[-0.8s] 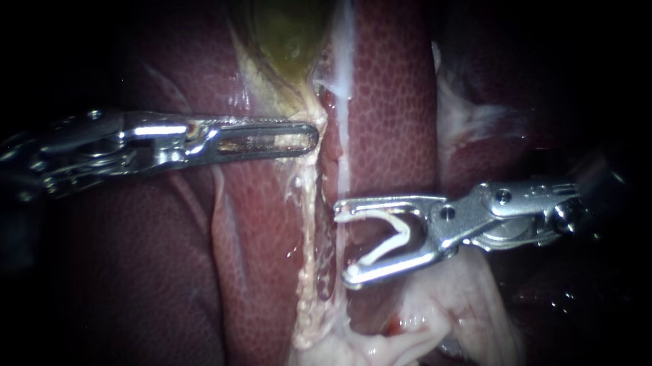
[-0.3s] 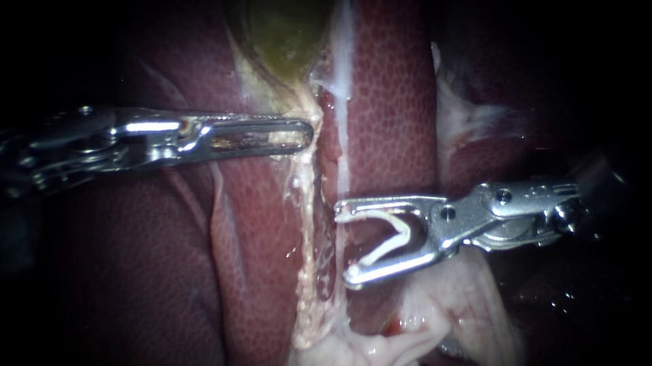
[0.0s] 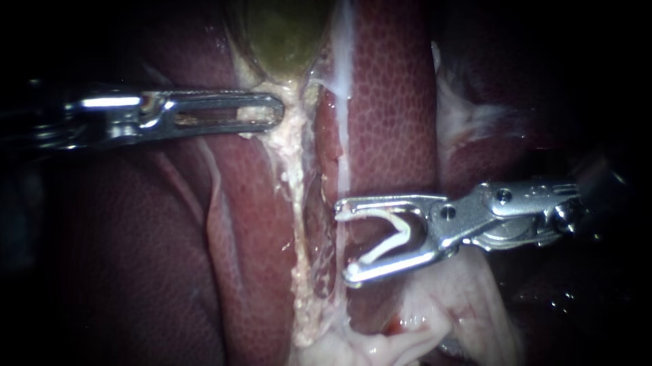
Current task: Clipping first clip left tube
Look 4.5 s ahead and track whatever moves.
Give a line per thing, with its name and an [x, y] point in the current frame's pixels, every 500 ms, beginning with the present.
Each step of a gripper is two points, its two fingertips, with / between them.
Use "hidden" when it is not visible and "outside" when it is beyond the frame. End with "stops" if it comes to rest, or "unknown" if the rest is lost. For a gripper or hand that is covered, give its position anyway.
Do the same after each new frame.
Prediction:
white surgical clip: [377, 240] [377, 240] [355, 241] [333, 241] [311, 246] [305, 246] [285, 272] [263, 284] [253, 281] [248, 268]
cream-colored tissue tube: [300, 217] [278, 209] [277, 209] [276, 209] [274, 209] [273, 209] [261, 210] stops
left gripper: [284, 109]/[281, 114] [252, 94]/[249, 100] stops
right gripper: [335, 208]/[344, 280] [335, 208]/[344, 280] [316, 211]/[323, 278] [298, 213]/[302, 276] [278, 219]/[280, 279] [274, 219]/[275, 276] [255, 245]/[255, 307] [231, 259]/[238, 316] [220, 254]/[228, 312] [215, 263]/[220, 287]

